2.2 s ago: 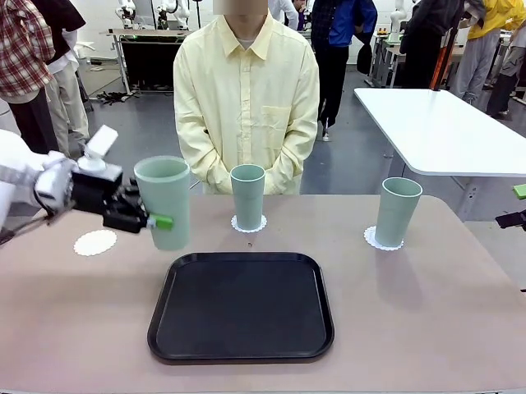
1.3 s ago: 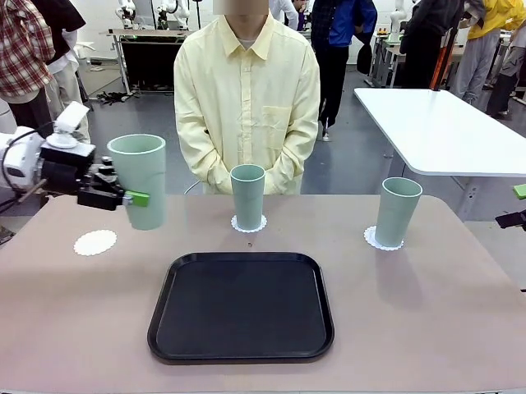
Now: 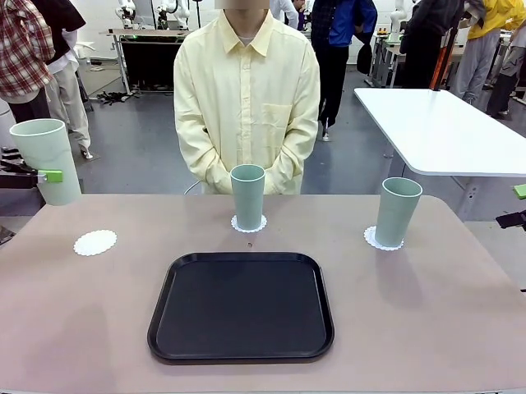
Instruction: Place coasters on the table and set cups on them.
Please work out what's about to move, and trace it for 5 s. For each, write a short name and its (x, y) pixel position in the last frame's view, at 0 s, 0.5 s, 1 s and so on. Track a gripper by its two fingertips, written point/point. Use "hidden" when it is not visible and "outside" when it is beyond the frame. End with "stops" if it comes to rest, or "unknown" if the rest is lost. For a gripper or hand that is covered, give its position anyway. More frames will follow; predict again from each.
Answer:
light green cup: (47, 160) (52, 169) (64, 189) (72, 201) (77, 205) (81, 207) (82, 210) stops
robot's left gripper: (66, 177)/(65, 162) (68, 182)/(68, 167) (83, 206)/(84, 191) (88, 218)/(88, 203) (93, 221)/(92, 205) (97, 223)/(94, 206) (98, 225)/(96, 208) (100, 228)/(97, 212) (98, 231)/(95, 212) (94, 246)/(93, 225) (82, 245)/(83, 223)

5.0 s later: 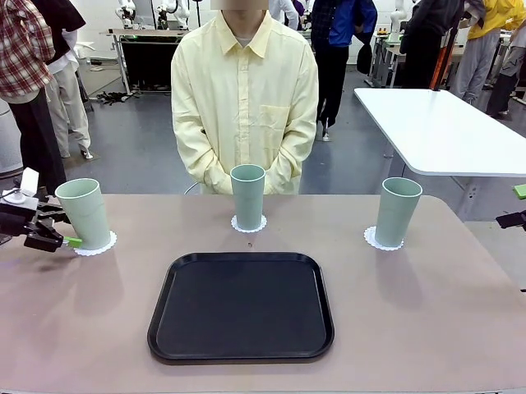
robot's left gripper: (82, 245)/(83, 223) (64, 241)/(67, 219) (35, 202)/(30, 183) (21, 176)/(9, 156) (37, 172)/(25, 153) (35, 173)/(22, 154) (26, 185)/(13, 174) outside outside outside outside

